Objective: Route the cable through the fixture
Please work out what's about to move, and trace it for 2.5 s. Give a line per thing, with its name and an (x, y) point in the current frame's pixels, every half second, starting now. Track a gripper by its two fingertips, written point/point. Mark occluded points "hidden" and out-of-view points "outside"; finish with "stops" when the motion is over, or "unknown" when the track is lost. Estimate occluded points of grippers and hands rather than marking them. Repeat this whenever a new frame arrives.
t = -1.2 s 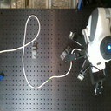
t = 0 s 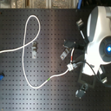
white cable: (38, 53) (39, 52) (40, 52) (42, 51) stops
robot gripper: (88, 53)/(87, 54) (89, 52)/(88, 53) (90, 51)/(89, 52) (91, 49)/(90, 50) (91, 48)/(90, 49) (91, 46)/(89, 48)

